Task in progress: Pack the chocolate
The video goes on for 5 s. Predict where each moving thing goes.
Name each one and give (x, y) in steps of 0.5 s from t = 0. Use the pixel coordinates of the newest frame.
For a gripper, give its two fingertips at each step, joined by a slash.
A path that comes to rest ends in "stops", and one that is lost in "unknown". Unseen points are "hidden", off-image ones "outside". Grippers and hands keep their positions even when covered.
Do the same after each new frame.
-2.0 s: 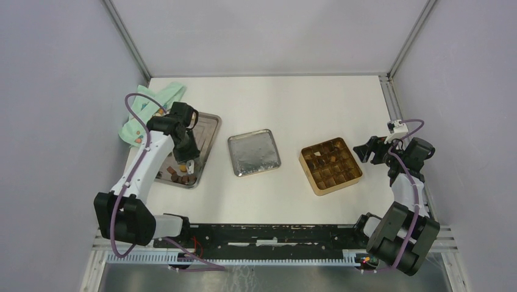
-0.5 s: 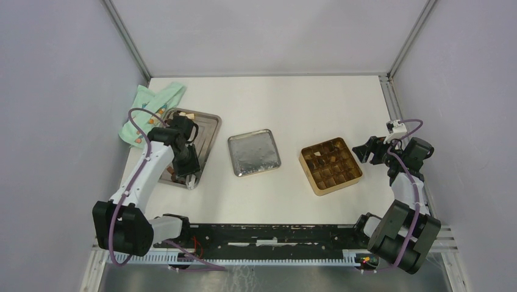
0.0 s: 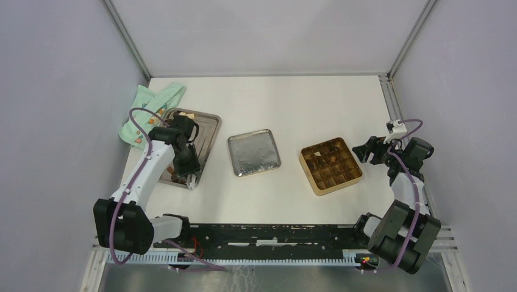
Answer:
metal tongs with white handle: (191, 166) (191, 162) (229, 157) (267, 153) (305, 148) (314, 153) (323, 159) (325, 160) (325, 160) (324, 158) (310, 151)
dark chocolate piece: hidden hidden hidden hidden (333, 132) (337, 138) (341, 144) stops
robot's left gripper: (190, 179)/(197, 177) (190, 176)/(198, 174) (194, 165)/(201, 162) (236, 150)/(242, 148) (303, 155)/(309, 156) (322, 162)/(329, 164) (319, 163)/(325, 166) (320, 164)/(327, 168) (319, 164)/(326, 167) (319, 164)/(326, 167) (312, 153)/(319, 156)

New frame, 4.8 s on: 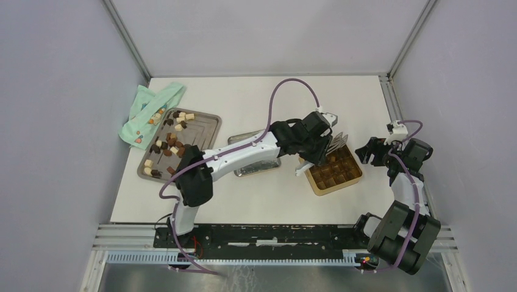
metal tongs with white handle: (322, 155) (285, 143) (213, 145) (194, 151) (192, 154) stops
robot's left gripper: (317, 159)/(324, 162) (281, 146)/(288, 148) (211, 146)/(219, 145) (188, 158)/(197, 156) (189, 166)/(197, 163) (189, 166)/(197, 163) (187, 166)/(196, 162) (187, 161)/(195, 158) stops
robot's right gripper: (357, 150)/(371, 149) (353, 151)/(367, 149) (347, 152)/(360, 147) (346, 153)/(359, 148) stops

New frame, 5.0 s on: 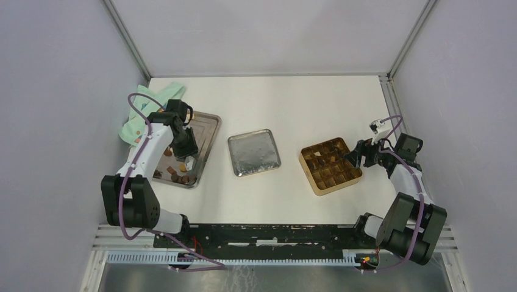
metal tongs with white handle: (190, 151) (190, 151) (190, 151) (191, 150) (196, 147) (200, 145) (247, 151) (281, 167) (291, 174) (294, 177) (294, 177)
dark chocolate piece: hidden hidden hidden hidden hidden (213, 126) (270, 133) (309, 155) (318, 166) stops
robot's left gripper: (189, 162)/(197, 159) (189, 162)/(197, 160) (189, 162)/(197, 159) (189, 161)/(196, 159) (188, 157)/(195, 155) (200, 149)/(207, 146) (248, 152)/(254, 152) (279, 175)/(285, 177) (292, 182)/(298, 185) stops
robot's right gripper: (345, 155)/(357, 150) (344, 155)/(357, 150) (344, 155)/(357, 151) (344, 156)/(357, 151) (344, 156)/(356, 152) (344, 158)/(356, 153) (348, 153)/(361, 148) (353, 152)/(368, 148) (356, 152)/(372, 149) stops

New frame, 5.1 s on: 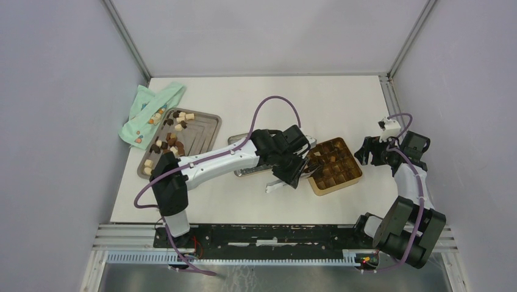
metal tongs with white handle: (294, 177) (294, 177) (294, 177) (294, 177) (294, 175) (291, 171) (270, 162) (226, 155) (188, 150) (184, 153) (184, 155)
robot's left gripper: (290, 183)/(296, 187) (289, 183)/(295, 187) (289, 182)/(295, 186) (289, 181)/(295, 185) (289, 180)/(296, 184) (290, 177)/(297, 181) (260, 159)/(267, 162) (200, 148)/(208, 147) (181, 154)/(190, 153) (177, 160)/(186, 159) (178, 164)/(187, 162)

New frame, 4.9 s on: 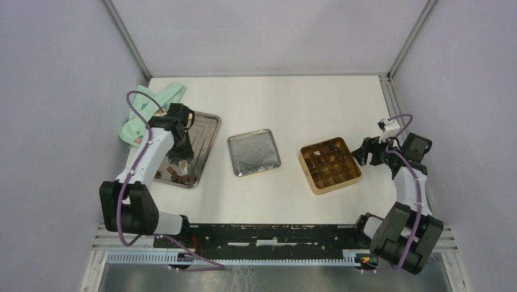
metal tongs with white handle: (184, 155) (185, 155) (185, 157) (187, 156) (189, 154) (210, 157) (252, 166) (294, 176) (296, 175) (291, 172) (290, 169)
brown chocolate piece: hidden hidden hidden hidden hidden hidden hidden (330, 165) (328, 164) (323, 157) (323, 152)
robot's left gripper: (178, 164)/(187, 162) (180, 165)/(188, 163) (182, 166)/(189, 164) (183, 166)/(190, 164) (185, 163)/(192, 161) (206, 153)/(213, 151) (264, 157)/(269, 158) (292, 181)/(296, 185) (293, 177)/(298, 182) (286, 176)/(291, 180) (285, 175)/(290, 180)
robot's right gripper: (352, 152)/(367, 148) (352, 152)/(367, 148) (352, 152)/(367, 148) (352, 152)/(367, 148) (352, 153)/(367, 149) (352, 153)/(366, 150) (353, 151)/(368, 147) (353, 152)/(368, 148) (344, 151)/(357, 144) (344, 151)/(350, 148) (348, 148)/(348, 148)

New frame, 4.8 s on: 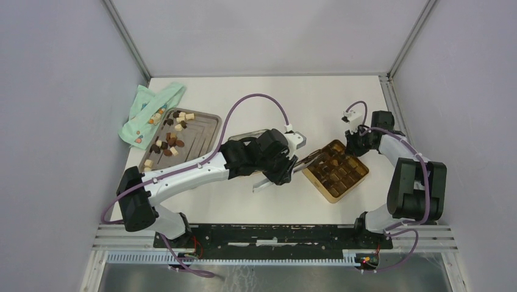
metal tongs with white handle: (289, 171) (292, 164) (293, 162) (294, 167) (294, 173) (294, 178) (297, 175) (297, 175) (297, 174) (258, 149) (199, 150)
gold chocolate box with compartments: (334, 171) (338, 157) (339, 149) (332, 161) (329, 165) stops
dark chocolate piece: (337, 148) (341, 134) (342, 126) (337, 138) (335, 143) stops
dark chocolate piece: (322, 176) (325, 164) (325, 157) (318, 166) hidden hidden hidden hidden hidden (313, 170) (313, 170)
brown chocolate piece: (321, 155) (326, 146) (329, 142) (329, 150) (328, 158) (325, 166) (326, 164) (325, 165) (324, 168) stops
robot's left gripper: (285, 175)/(290, 180) (286, 171)/(291, 176) (290, 166)/(294, 171) (290, 171)/(295, 176) (291, 181)/(295, 186) (290, 183)/(295, 188) (294, 179)/(299, 184) (293, 179)/(298, 184) (293, 178)/(299, 184) (268, 155)/(274, 158) (198, 153)/(204, 152)
robot's right gripper: (347, 151)/(347, 151) (355, 132)/(355, 132) (356, 129)/(356, 129) (347, 146)/(347, 146) (339, 150)/(347, 148) (344, 151)/(359, 147) (343, 152)/(357, 148) stops

